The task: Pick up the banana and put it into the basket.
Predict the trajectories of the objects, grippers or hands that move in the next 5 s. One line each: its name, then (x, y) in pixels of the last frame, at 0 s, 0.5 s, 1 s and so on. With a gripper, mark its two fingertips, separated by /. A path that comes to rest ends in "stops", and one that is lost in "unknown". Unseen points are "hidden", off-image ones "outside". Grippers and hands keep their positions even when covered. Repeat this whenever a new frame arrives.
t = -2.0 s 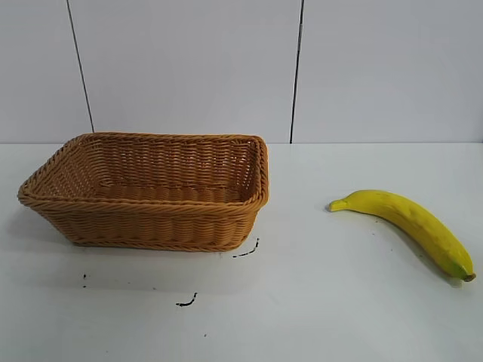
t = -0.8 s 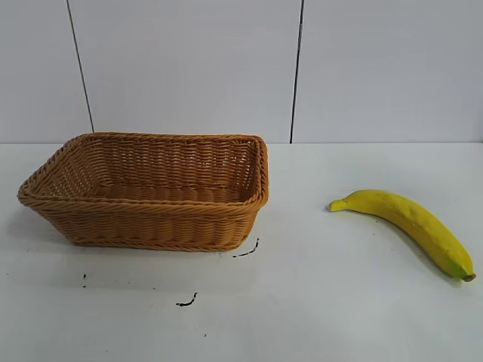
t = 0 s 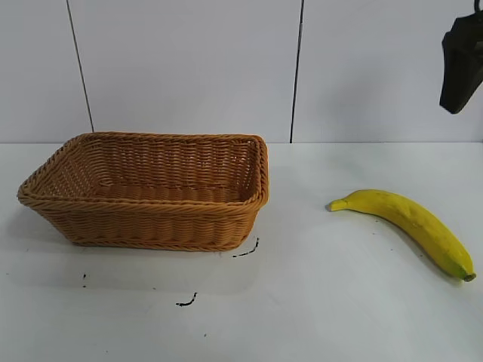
yellow banana: (412, 224) (412, 224) (412, 224) (412, 224) (412, 224) (412, 224) (415, 160) (372, 86) (304, 66) (245, 97) (190, 134)
black robot gripper: (453, 113)/(481, 97) (415, 165)/(460, 146) (393, 206)/(443, 188) (386, 234)/(433, 219) (390, 233)/(431, 218) (400, 230)/(428, 217) (407, 165)/(432, 153) (366, 92)/(392, 79) (299, 74)/(321, 58) (240, 107)/(260, 92) (184, 147)/(201, 133)

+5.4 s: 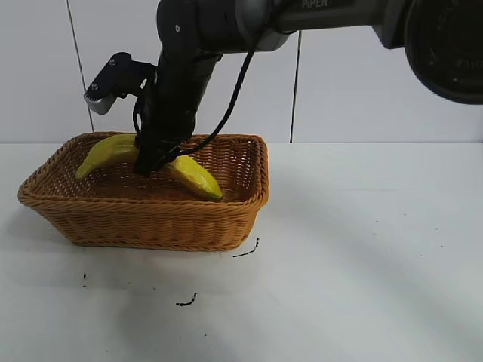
yellow banana: (149, 161) (152, 175) (155, 184) stops
black robot gripper: (143, 176)/(159, 163) (141, 163)/(159, 149) (155, 130)/(203, 110) (265, 103)/(320, 91) (351, 102)/(409, 101) (396, 101)/(454, 101) (426, 99)/(481, 99) outside outside outside outside

